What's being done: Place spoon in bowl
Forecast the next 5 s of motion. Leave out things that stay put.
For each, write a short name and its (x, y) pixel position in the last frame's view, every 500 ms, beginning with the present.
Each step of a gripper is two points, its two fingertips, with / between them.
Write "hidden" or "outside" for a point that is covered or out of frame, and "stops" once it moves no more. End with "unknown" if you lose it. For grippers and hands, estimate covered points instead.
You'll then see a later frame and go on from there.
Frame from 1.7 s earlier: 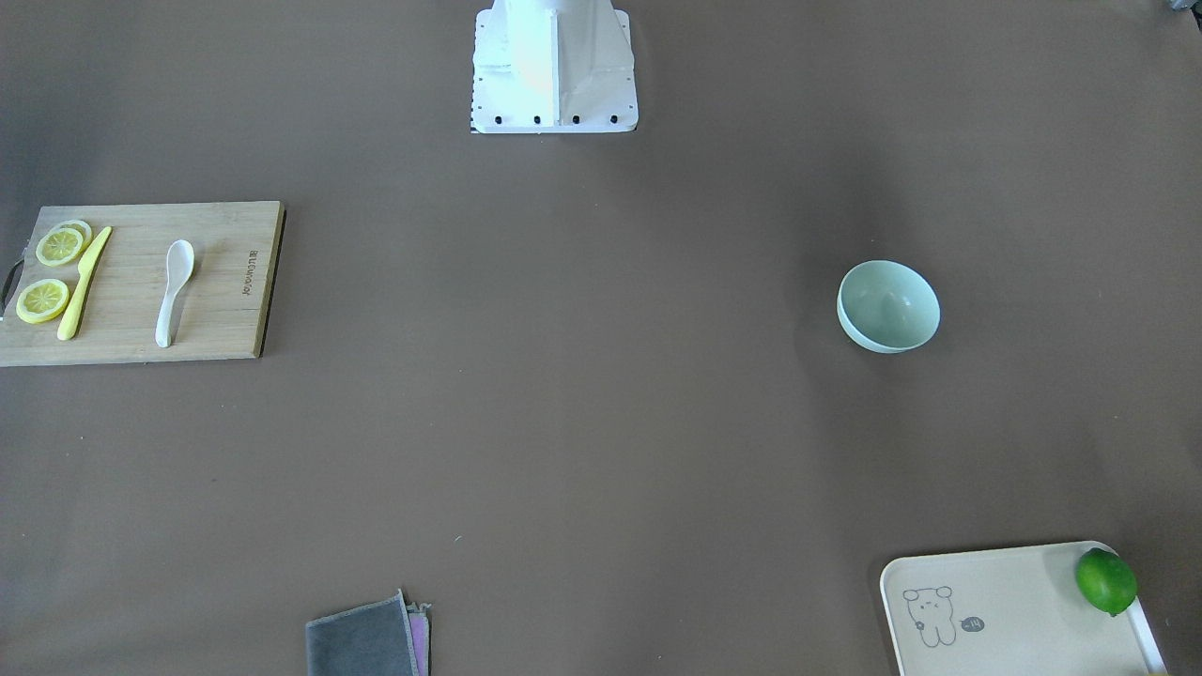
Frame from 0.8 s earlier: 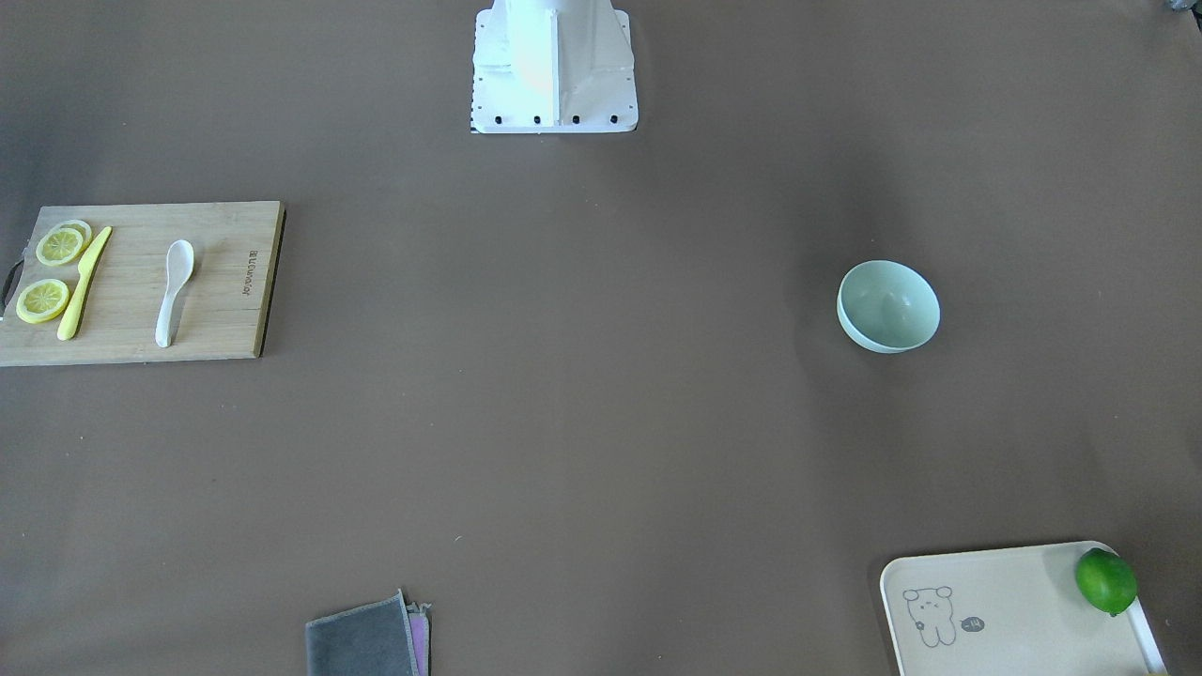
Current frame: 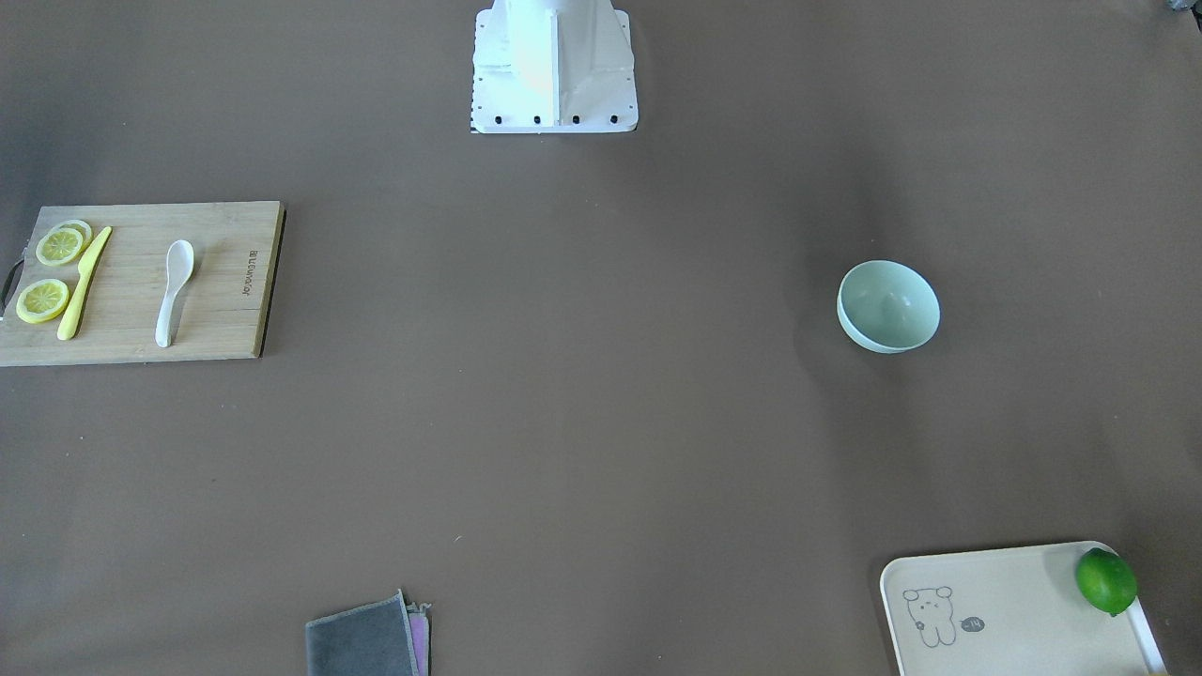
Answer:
pale green bowl: (888, 306) (888, 306) (888, 306) (888, 306) (888, 306) (888, 306) (888, 306) (888, 306) (888, 306) (875, 305) (801, 301)
robot's left gripper: outside outside outside outside outside (1107, 304)/(1038, 289) (1010, 311)/(947, 297) (966, 315)/(909, 300) (950, 325)/(909, 314) (921, 319)/(918, 319) (831, 323)/(829, 322)
robot's right gripper: outside outside outside outside outside outside (60, 309)/outside (93, 310)/(25, 336) (101, 303)/(34, 331) (104, 303)/(37, 330) (133, 309)/(68, 328)

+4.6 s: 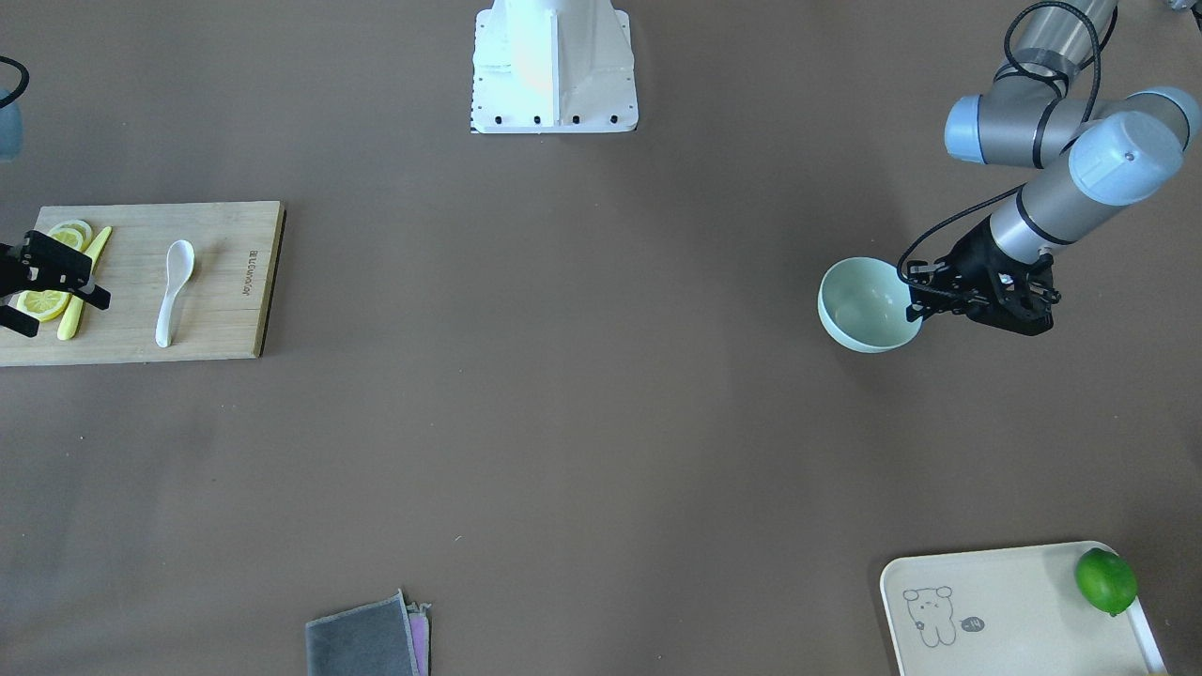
pale green bowl: (870, 304) (776, 300) (682, 296) (589, 291) (577, 289) stops
white spoon: (175, 287) (175, 287) (175, 287) (175, 287) (173, 287) (172, 287) (181, 288) (278, 296) (369, 300) (452, 299) (534, 299)
robot's left gripper: (912, 319)/(910, 318) (792, 323)/(790, 323) (665, 304)/(663, 304) (628, 296)/(626, 296) (620, 289)/(618, 289) (617, 286)/(615, 285) (630, 283)/(598, 281) (682, 271)/(622, 265) (827, 272)/(764, 261) (957, 288)/(890, 272) (965, 290)/(897, 273)
robot's right gripper: (107, 304)/(41, 330) (144, 310)/(80, 327) (171, 311)/(111, 320) (180, 303)/(124, 311) (187, 301)/(131, 308) (196, 302)/(145, 307) (184, 304)/(170, 306) (240, 314)/(228, 315) (410, 312)/(398, 310) (522, 297)/(511, 295) (552, 291)/(539, 289)

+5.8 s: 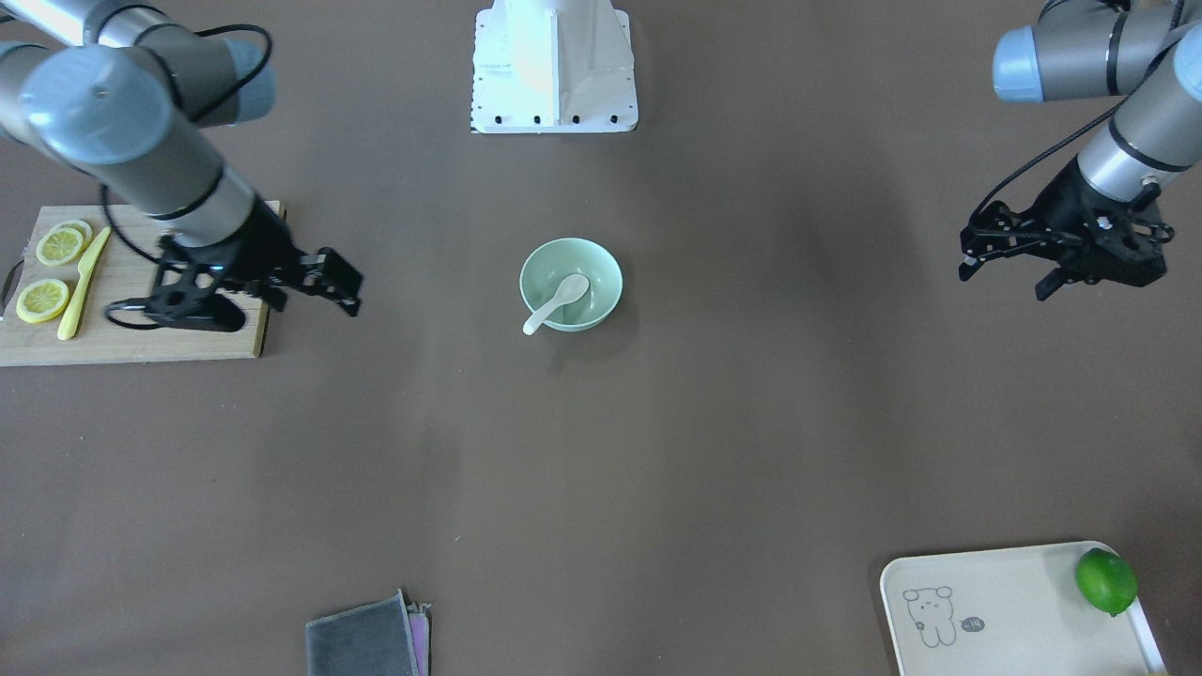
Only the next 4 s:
robot's left gripper: (1033, 295)/(962, 277) outside/(1147, 258) outside outside outside stops
robot's right gripper: (360, 310)/(292, 307) (19, 318)/outside outside outside outside stops

